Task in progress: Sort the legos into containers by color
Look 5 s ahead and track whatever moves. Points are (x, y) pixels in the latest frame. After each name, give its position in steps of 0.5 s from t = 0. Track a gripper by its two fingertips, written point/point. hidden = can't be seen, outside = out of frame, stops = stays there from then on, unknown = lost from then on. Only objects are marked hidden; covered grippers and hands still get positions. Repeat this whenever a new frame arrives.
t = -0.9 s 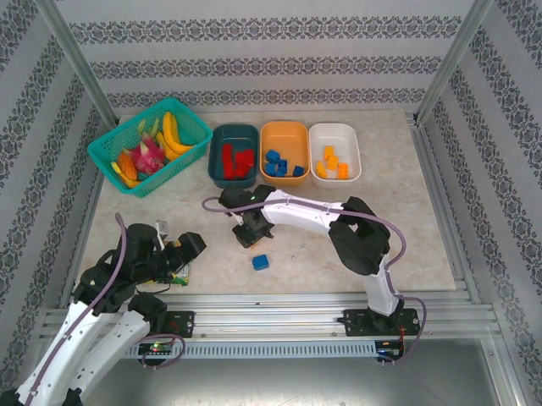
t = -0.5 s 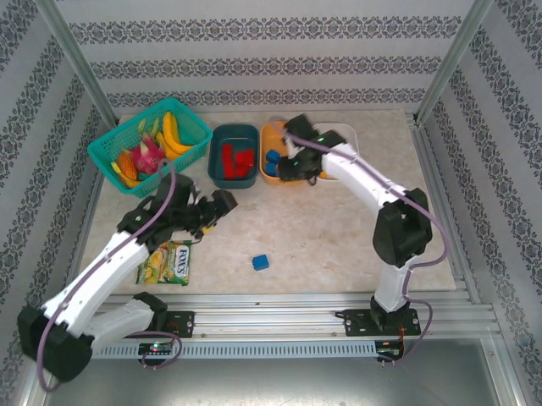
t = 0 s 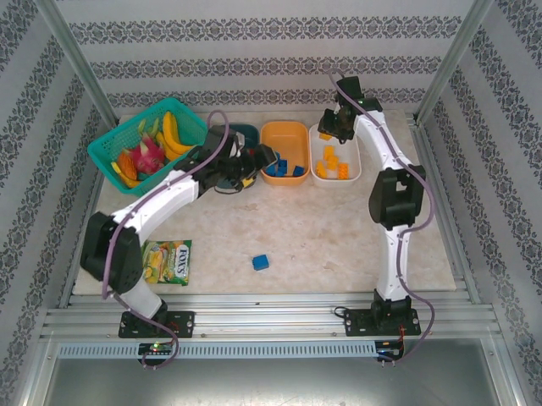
blue lego brick: (260, 262) (260, 262) (260, 262) (260, 262) (260, 262) (260, 262) (260, 262) hidden hidden hidden (289, 150)
robot's left gripper: (256, 177)/(275, 161) (274, 163)/(292, 149) (274, 165)/(293, 151) (259, 170)/(279, 157) (215, 214)/(237, 202) (194, 255)/(215, 244) (191, 263)/(212, 251) (193, 261)/(213, 247) (204, 241)/(224, 227) (234, 198)/(255, 183) (251, 165)/(270, 151)
robot's right gripper: (324, 130)/(331, 133) (331, 133)/(338, 137) (330, 139)/(340, 145) (327, 126)/(342, 133) (278, 201)/(301, 200) (255, 261)/(279, 254) (254, 267)/(272, 262) (255, 253)/(267, 249) (267, 211)/(279, 210) (283, 150)/(294, 153) (286, 145)/(295, 150)

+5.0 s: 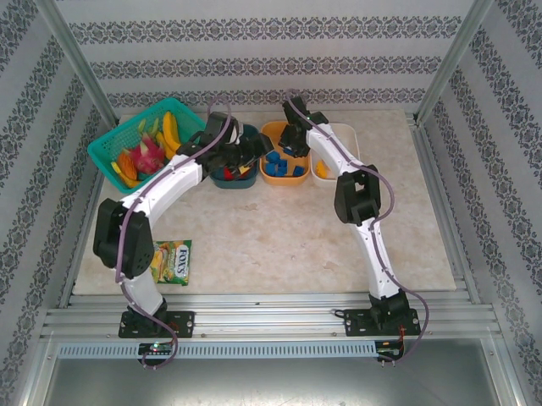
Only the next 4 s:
robot's left gripper: (251, 164)/(271, 150) (253, 158)/(273, 145) (238, 165)/(259, 152) (204, 213)/(227, 201) (188, 233)/(213, 219) (127, 224)/(160, 210) (141, 216)/(172, 210) (150, 195)/(179, 191) (155, 194)/(184, 192)
robot's right gripper: (286, 145)/(295, 151) (284, 149)/(295, 157) (284, 128)/(300, 137) (311, 200)/(334, 202) (320, 227)/(351, 228) (366, 198)/(397, 209) (357, 196)/(388, 199) (358, 186)/(386, 189) (355, 183)/(384, 186)

